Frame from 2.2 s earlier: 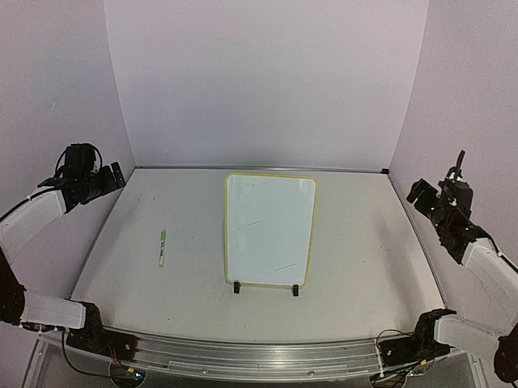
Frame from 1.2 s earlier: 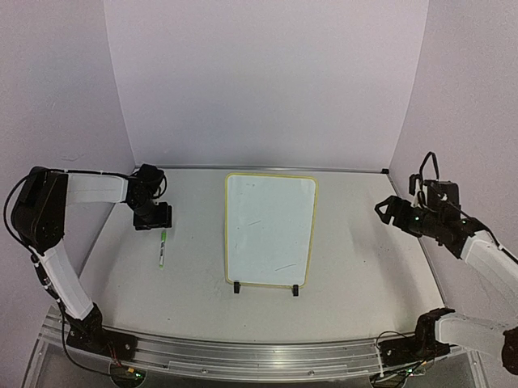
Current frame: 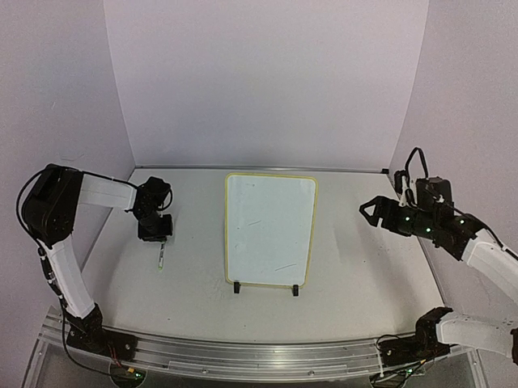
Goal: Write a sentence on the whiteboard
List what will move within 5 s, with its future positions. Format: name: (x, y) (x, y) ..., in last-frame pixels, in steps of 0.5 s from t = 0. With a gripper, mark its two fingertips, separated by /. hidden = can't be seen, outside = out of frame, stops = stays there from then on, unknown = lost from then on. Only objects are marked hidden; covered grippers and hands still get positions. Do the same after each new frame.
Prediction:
white marker pen: (162, 253) (168, 228) (169, 211) (166, 206) (165, 206) (171, 209) (196, 205) (221, 208) (222, 232) (221, 229) (221, 227)
green marker cap: (164, 237) (167, 207) (164, 187) (158, 182) (156, 183) (160, 189) (177, 189) (193, 200) (191, 229) (190, 223) (189, 218)
left gripper: (167, 238)/(161, 238) (169, 209)/(166, 207) (166, 190)/(166, 187) (160, 185)/(159, 182) (159, 185)/(158, 182) (158, 192)/(162, 181) (164, 201)/(174, 179) (187, 217)/(192, 203) (203, 233)/(204, 220) (206, 229)/(206, 219) (208, 226)/(208, 219)
right gripper: (364, 217)/(359, 209) (326, 207)/(324, 200) (258, 210)/(257, 203) (181, 219)/(178, 212) (164, 215)/(159, 207) (170, 215)/(168, 209) (197, 212)/(195, 206) (223, 216)/(221, 210) (223, 240)/(220, 234) (223, 237)/(221, 231) (223, 235)/(221, 229)

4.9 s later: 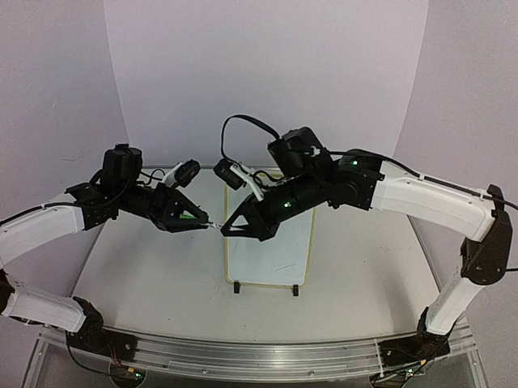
white marker pen: (221, 226) (221, 226) (222, 214) (222, 201) (222, 203) (222, 205) (221, 205) (224, 200) stops
green marker cap: (189, 218) (188, 217) (186, 207) (185, 198) (186, 201) (185, 202) (184, 200) (188, 194) (192, 192) stops
left gripper: (208, 226)/(208, 218) (206, 225)/(207, 218) (205, 214)/(205, 207) (205, 203)/(205, 197) (205, 206)/(205, 199) (205, 207)/(204, 200) (206, 210)/(204, 201) (207, 211)/(202, 199) (203, 206)/(200, 196) (200, 201)/(199, 194) (200, 200)/(199, 194)
right gripper: (223, 235)/(221, 229) (226, 235)/(224, 228) (226, 221)/(225, 215) (213, 200)/(212, 194) (205, 201)/(204, 194) (206, 204)/(205, 198) (208, 204)/(208, 198) (211, 199)/(211, 193) (215, 198)/(214, 192) (217, 200)/(216, 193) (216, 202)/(215, 196)

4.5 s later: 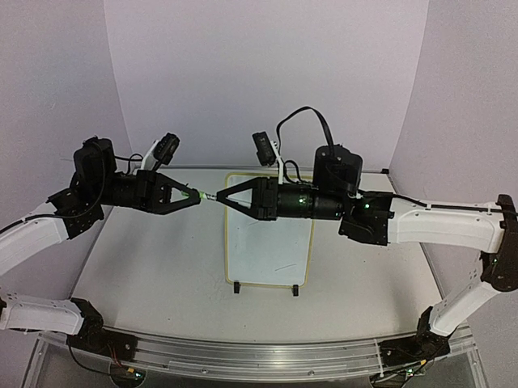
white marker pen: (227, 200) (225, 201) (224, 201) (224, 200) (224, 200) (244, 196) (271, 192) (288, 199) (284, 210) (283, 214) (276, 218)
green marker cap: (193, 194) (193, 193) (192, 193) (191, 191) (191, 191) (179, 175) (175, 198) (176, 243) (181, 257) (188, 269) (191, 274)
left gripper: (200, 200)/(199, 194) (200, 200)/(199, 193) (200, 199)/(198, 193) (200, 199)/(197, 191) (199, 197)/(197, 190) (186, 180)/(185, 174) (183, 203)/(182, 197) (184, 248)/(183, 244) (182, 258)/(187, 254) (177, 255)/(191, 249) (186, 226)/(198, 221)
right gripper: (217, 200)/(216, 193) (216, 203)/(215, 196) (215, 204)/(214, 197) (214, 202)/(213, 196) (215, 202)/(214, 196) (239, 200)/(239, 193) (267, 197)/(269, 190) (284, 203)/(285, 197) (279, 214)/(280, 208) (279, 217)/(280, 212) (272, 222)/(273, 217)

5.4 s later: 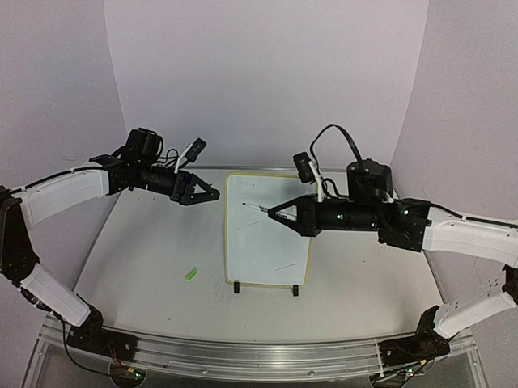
white marker pen: (271, 212) (269, 212) (268, 207) (261, 200) (257, 198) (257, 194) (256, 199) (259, 211) (259, 197) (257, 195) (258, 199)
left gripper: (217, 198)/(219, 192) (228, 209)/(230, 205) (230, 209)/(231, 204) (230, 211)/(231, 206) stops
right gripper: (268, 216)/(269, 210) (265, 216)/(266, 210) (263, 211)/(264, 205) (256, 204)/(257, 198) (253, 201)/(253, 195) (253, 198)/(253, 192) (252, 203)/(252, 197) (256, 214)/(256, 208) (255, 201)/(255, 195) (253, 198)/(253, 192) (254, 202)/(254, 197)

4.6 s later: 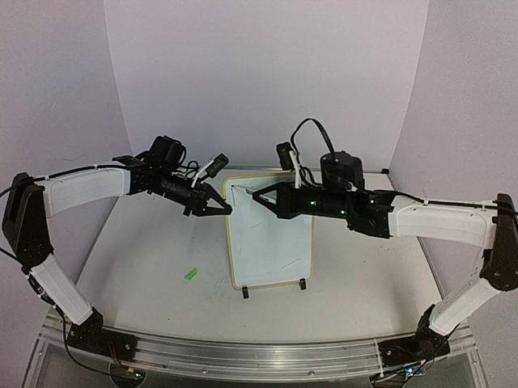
white marker pen: (257, 195) (259, 200) (261, 205) (263, 210) (265, 207) (266, 204) (268, 204) (270, 207) (272, 209) (273, 205) (277, 202)
right gripper: (253, 198)/(253, 192) (255, 203)/(255, 198) (257, 209)/(257, 203) (259, 214)/(260, 209) (261, 211)/(261, 206) (262, 208)/(263, 202) (264, 208)/(265, 203) (266, 210)/(267, 205) (268, 213)/(269, 207) (269, 208)/(270, 203) (273, 205)/(275, 200)

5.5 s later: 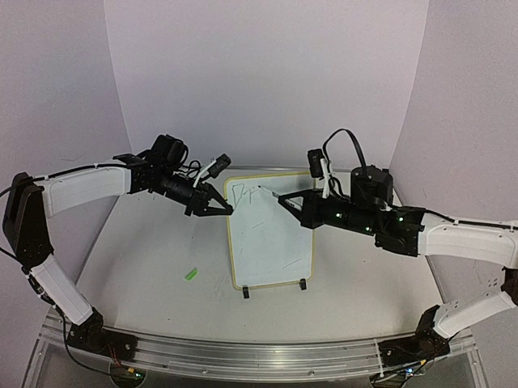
white marker pen: (282, 199) (287, 202) (285, 207) (283, 210) (289, 210) (286, 208) (283, 208) (289, 210) (295, 209) stops
right gripper: (278, 202)/(279, 196) (283, 206)/(284, 200) (282, 211)/(282, 204) (280, 214)/(281, 207) (285, 214)/(286, 208) (282, 211)/(283, 206) (279, 212)/(280, 205) (285, 214)/(286, 208) (291, 213)/(293, 207) stops

